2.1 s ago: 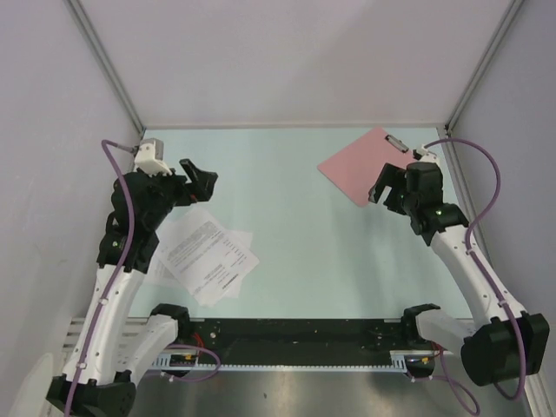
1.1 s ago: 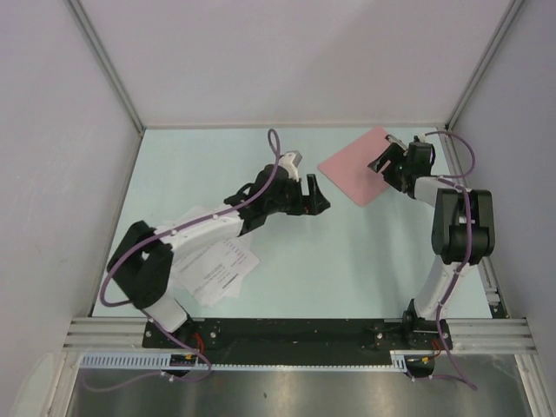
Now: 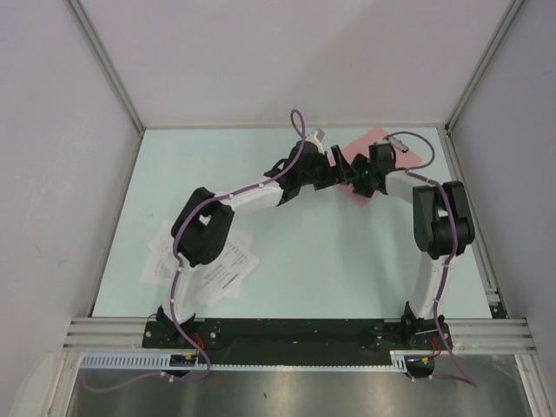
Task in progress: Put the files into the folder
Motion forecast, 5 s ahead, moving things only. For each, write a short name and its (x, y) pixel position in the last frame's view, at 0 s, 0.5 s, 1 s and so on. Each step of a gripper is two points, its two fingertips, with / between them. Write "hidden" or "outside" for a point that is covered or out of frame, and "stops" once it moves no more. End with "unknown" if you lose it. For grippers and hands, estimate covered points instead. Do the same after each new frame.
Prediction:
pink clipboard: (370, 165) (370, 165) (370, 165) (361, 170) (344, 178) (320, 188) (319, 187) (319, 188) (320, 196) (323, 200) (323, 200)
robot's left gripper: (337, 180)/(356, 174) (339, 182)/(358, 176) (349, 195)/(367, 192) (347, 202)/(366, 199) (324, 182)/(345, 177) (285, 174)/(310, 173) (265, 180)/(288, 177) (275, 186)/(297, 181) (256, 204)/(280, 199) (225, 230)/(250, 219) (205, 269)/(224, 248)
robot's right gripper: (343, 183)/(355, 191) (387, 158)/(402, 171) (406, 136)/(419, 150) (400, 128)/(410, 140) (369, 161)/(381, 171) (351, 192)/(373, 197) (321, 199)/(344, 201) (305, 206)/(324, 207) (325, 237)/(345, 234) (302, 231)/(323, 232) (250, 257)/(268, 252)

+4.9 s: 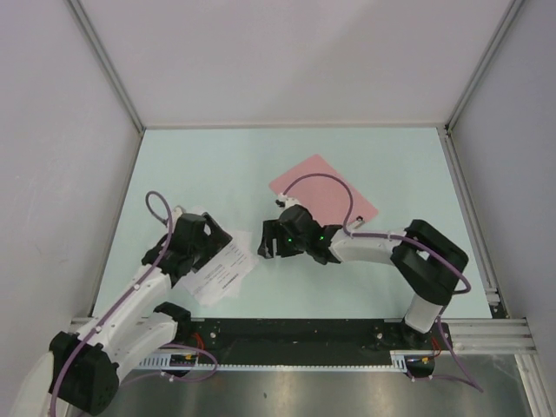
printed paper sheet: (207, 255) (205, 254) (204, 252) (207, 251) (210, 251) (257, 215) (306, 197) (313, 197) (319, 195) stops
robot's left gripper: (207, 256)/(228, 237) (203, 277)/(218, 253) (203, 278)/(217, 253) (203, 278)/(216, 253) (203, 277)/(218, 254) (214, 243)/(236, 230) (235, 235)/(257, 226) (252, 237)/(276, 230) (260, 234)/(284, 228) (264, 235)/(288, 229) (286, 198)/(310, 192)
robot's right gripper: (259, 252)/(278, 249) (239, 263)/(255, 257) (232, 268)/(246, 266) (230, 260)/(240, 261) (235, 261)/(237, 261) (298, 225)/(298, 225) (339, 207)/(339, 207) (351, 205)/(351, 205) (356, 204)/(356, 204) (356, 204)/(357, 203) (362, 185)/(385, 188)

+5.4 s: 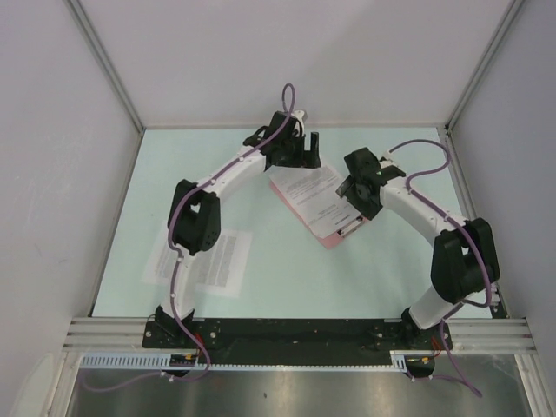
printed paper sheet: (319, 195) (319, 195) (319, 195) (319, 195) (320, 196) (323, 199) (324, 199) (323, 196) (319, 196) (312, 203) (305, 212)
robot's left gripper: (295, 163)/(320, 165) (295, 179)/(316, 180) (295, 191)/(315, 191) (295, 191)/(315, 191) (295, 193)/(315, 192) (298, 198)/(319, 198) (298, 200)/(319, 201) (297, 199)/(318, 203) (307, 186)/(330, 188) (307, 196)/(328, 194) (293, 220)/(315, 214)
robot's right gripper: (345, 197)/(363, 213) (347, 213)/(359, 226) (348, 220)/(357, 230) (351, 224)/(358, 233) (354, 228)/(357, 232) (356, 230)/(359, 235) (357, 229)/(360, 233) (357, 234)/(357, 234) (364, 201)/(381, 213) (354, 206)/(372, 217) (348, 208)/(367, 216)

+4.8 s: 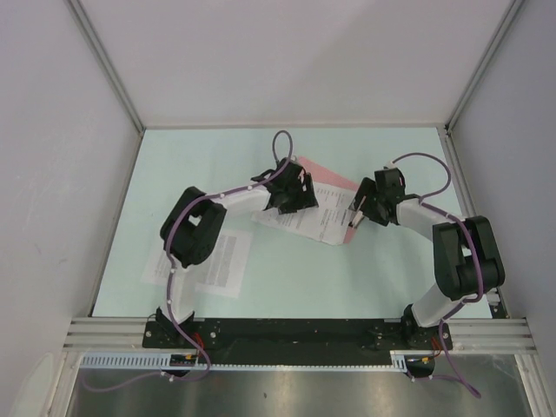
pink clipboard: (324, 199) (324, 199) (324, 199) (324, 199) (331, 224) (333, 228) stops
printed paper sheet: (308, 209) (303, 214) (302, 215) (302, 215) (328, 248) (339, 255) (341, 255) (340, 253) (337, 249) (330, 238) (330, 236)
robot's left gripper: (296, 211)/(317, 206) (295, 210)/(320, 208) (282, 211)/(309, 209) (264, 222)/(290, 220) (245, 221)/(272, 220) (276, 257)/(302, 262) (275, 260)/(295, 261) (282, 257)/(293, 257) (284, 242)/(284, 242) (280, 219)/(280, 219) (276, 219)/(276, 219)
robot's right gripper: (351, 208)/(370, 218) (350, 208)/(370, 216) (336, 169)/(356, 175) (310, 154)/(327, 160) (289, 192)/(306, 193) (347, 187)/(372, 192) (369, 228)/(393, 238) (369, 227)/(393, 236) (369, 224)/(392, 234) (363, 198)/(385, 205) (361, 202)/(382, 209)

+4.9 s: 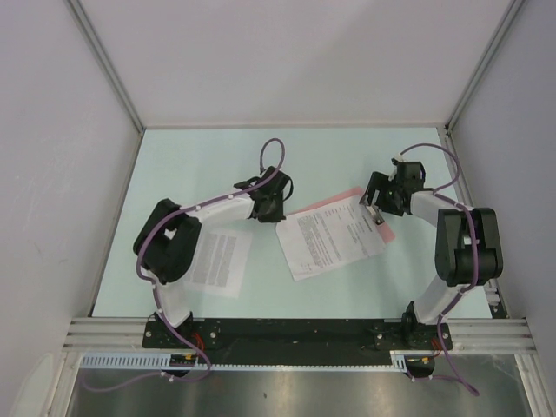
pink clipboard: (334, 228) (334, 228) (333, 229) (331, 230) (320, 234) (314, 233) stops
printed paper sheet: (330, 236) (330, 236) (330, 236) (327, 235) (316, 234) (309, 229) stops
robot's left gripper: (277, 219)/(277, 219) (275, 222)/(275, 222) (274, 221)/(274, 221) (273, 219)/(275, 219) (259, 205)/(280, 204) (292, 227)/(310, 229) (294, 234)/(310, 235) (294, 237)/(310, 237) (295, 237)/(311, 237) (295, 238)/(312, 238) (290, 227)/(308, 225)
robot's right gripper: (362, 202)/(382, 209) (361, 204)/(381, 211) (360, 204)/(380, 211) (360, 204)/(380, 211) (351, 222)/(371, 230) (360, 232)/(377, 237) (355, 238)/(372, 244) (358, 239)/(370, 243) stops

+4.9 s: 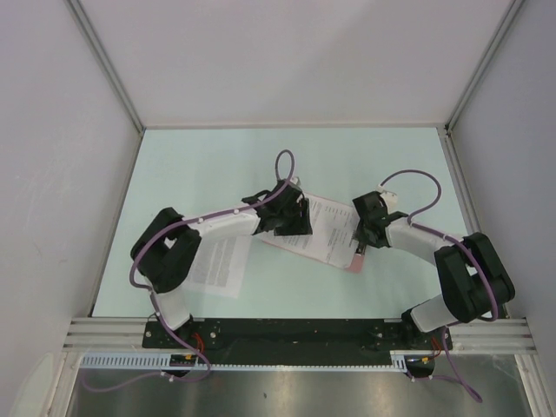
robot's left gripper: (293, 232)/(310, 231) (290, 228)/(306, 226) (291, 228)/(308, 226) (292, 232)/(309, 231) (293, 230)/(310, 228) (291, 231)/(308, 230) (282, 226)/(300, 225) (281, 226)/(299, 225) (284, 225)/(302, 223) (287, 225)/(305, 224) (289, 226)/(306, 224)
robot's right gripper: (361, 238)/(369, 241) (362, 237)/(369, 240) (367, 241)/(367, 241) (360, 241)/(374, 247) (361, 241)/(372, 245) (361, 240)/(371, 244) (362, 239)/(369, 242) (360, 236)/(367, 239) (360, 235)/(365, 237) (359, 232)/(366, 234) (357, 229)/(362, 230)

